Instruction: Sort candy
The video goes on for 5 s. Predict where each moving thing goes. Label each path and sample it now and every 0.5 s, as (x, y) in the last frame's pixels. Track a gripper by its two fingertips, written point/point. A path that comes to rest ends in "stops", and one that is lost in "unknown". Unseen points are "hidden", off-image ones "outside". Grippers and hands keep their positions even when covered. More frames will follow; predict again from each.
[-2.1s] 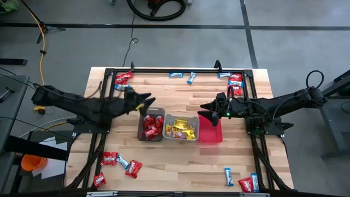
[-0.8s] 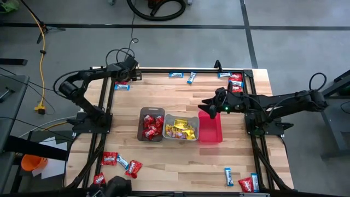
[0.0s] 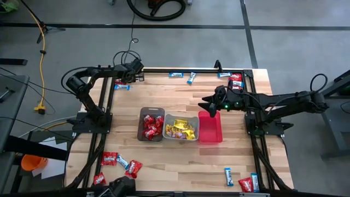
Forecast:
red candy packet: hidden hidden (146, 82) (144, 84) (142, 84) (143, 84) (147, 86) (154, 96) (153, 119) (153, 122) (153, 124)
robot's left gripper: (130, 79)/(130, 79) (135, 70)/(135, 70) (142, 81)/(142, 81) (141, 80)/(145, 82) (142, 83)/(148, 85) (142, 86)/(146, 88) (149, 83)/(149, 83) (154, 103)/(154, 103) (153, 121)/(154, 123) (149, 121)/(151, 129) (164, 115)/(165, 124)
robot's right gripper: (198, 104)/(202, 99) (198, 105)/(202, 100) (198, 105)/(202, 100) (198, 105)/(201, 101) (198, 107)/(201, 103) (198, 107)/(201, 103) (198, 108)/(202, 103) (199, 112)/(201, 107) (197, 111)/(198, 108) (198, 115)/(197, 112) (198, 115)/(197, 112)

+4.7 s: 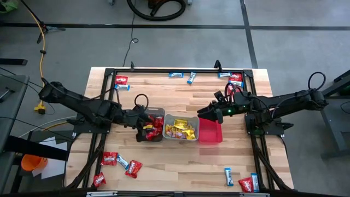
red candy packet: (235, 90) (235, 90) (235, 90) hidden hidden hidden hidden hidden hidden (187, 106) (160, 130)
robot's left gripper: (153, 121)/(155, 130) (166, 110)/(167, 119) (149, 107)/(150, 112) (145, 104)/(145, 110) (144, 101)/(145, 108) (144, 100)/(145, 106) (144, 100)/(145, 106) (142, 100)/(141, 106) (140, 100)/(140, 106) (141, 103)/(140, 109) (140, 99)/(140, 104)
robot's right gripper: (198, 115)/(197, 112) (198, 117)/(197, 113) (198, 117)/(197, 113) (200, 98)/(205, 98) (225, 91)/(233, 93) (229, 92)/(237, 92) (231, 93)/(232, 93) (222, 104)/(222, 104) (206, 106)/(206, 106) (189, 110)/(189, 110) (158, 133)/(158, 133)

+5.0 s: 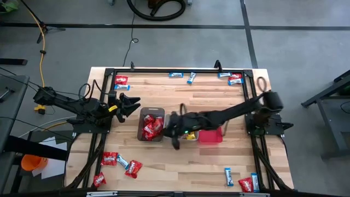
red candy packet: (160, 130) (153, 131) (149, 132) stops
robot's left gripper: (140, 99)/(140, 104) (140, 99)/(140, 104) (140, 99)/(140, 104) (140, 99)/(140, 104) (140, 99)/(140, 105) (140, 99)/(140, 104) (147, 104)/(147, 110) (151, 120)/(151, 129) (142, 146)/(142, 154) (129, 166)/(134, 173) (132, 168)/(135, 173)
robot's right gripper: (158, 133)/(158, 133) (153, 134)/(153, 133) (154, 135)/(156, 126) (175, 125)/(177, 116) (200, 121)/(204, 114) (203, 117)/(206, 110) stops

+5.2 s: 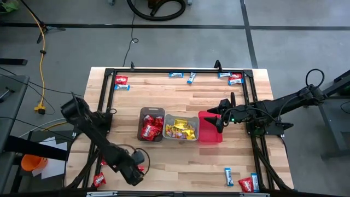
red candy packet: (136, 167) (143, 148) (151, 129) (153, 126) (154, 132) (151, 133) stops
robot's left gripper: (135, 170)/(136, 171) (148, 132)/(148, 132) (151, 123)/(151, 124) (150, 123)/(151, 126) (150, 117)/(152, 126) (155, 113)/(156, 123) (156, 98)/(155, 107) (154, 96)/(155, 104) (152, 86)/(155, 92) (151, 82)/(154, 87) (151, 83)/(154, 88)
robot's right gripper: (204, 118)/(207, 111) (204, 118)/(207, 112) (204, 118)/(207, 112) (204, 118)/(207, 112) (204, 118)/(207, 112) (202, 116)/(205, 111) (202, 98)/(204, 92) (200, 84)/(209, 82) (217, 67)/(225, 67) (227, 76)/(234, 76) (219, 81)/(225, 81)

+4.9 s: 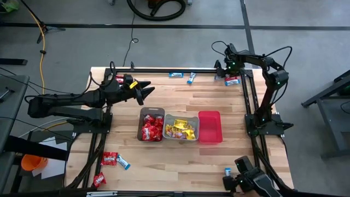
red candy packet: (231, 78) (223, 83) (214, 87) (209, 90) (210, 89) (208, 81) (189, 93) (165, 113) (152, 118) stops
blue candy bar: (220, 77) (212, 80) (203, 84) (197, 86) stops
blue candy bar: (232, 82) (228, 86) (224, 90) (221, 92) stops
robot's left gripper: (151, 83)/(154, 87) (152, 85)/(155, 90) (152, 86)/(155, 92) (152, 87)/(155, 92) (146, 83)/(149, 89) (131, 75)/(133, 83) (134, 76)/(136, 83) (143, 84)/(142, 89) (143, 84)/(142, 89) (143, 85)/(142, 92) (144, 87)/(143, 93)
robot's right gripper: (221, 80)/(229, 79) (207, 87)/(213, 87) (206, 88)/(212, 84) (207, 88)/(213, 83) (209, 91)/(213, 88) (207, 77)/(208, 77) (194, 83)/(194, 83) (164, 113)/(164, 113) (151, 118)/(151, 117) (151, 122)/(154, 113) (182, 139)/(184, 129)

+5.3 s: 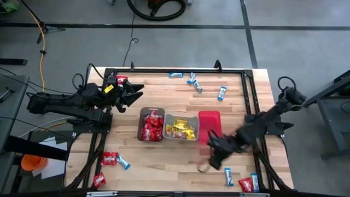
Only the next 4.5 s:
red candy packet: (246, 185) (246, 185) (247, 186) (247, 184) (226, 168) (188, 133) (178, 116) (189, 115) (184, 110) (159, 115)
robot's left gripper: (144, 86)/(143, 93) (144, 85)/(143, 92) (144, 85)/(143, 92) (144, 86)/(143, 92) (145, 86)/(144, 93) (145, 87)/(144, 93) (147, 90)/(147, 97) (158, 104)/(159, 112) (159, 104)/(160, 113) (152, 95)/(152, 104)
robot's right gripper: (209, 160)/(213, 152) (238, 182)/(245, 175) (242, 189)/(249, 182) (245, 186)/(248, 182) (226, 169)/(226, 169) (182, 132)/(182, 131) (169, 119)/(169, 119) (187, 117)/(187, 117) (183, 110)/(183, 109) (159, 117)/(159, 116)

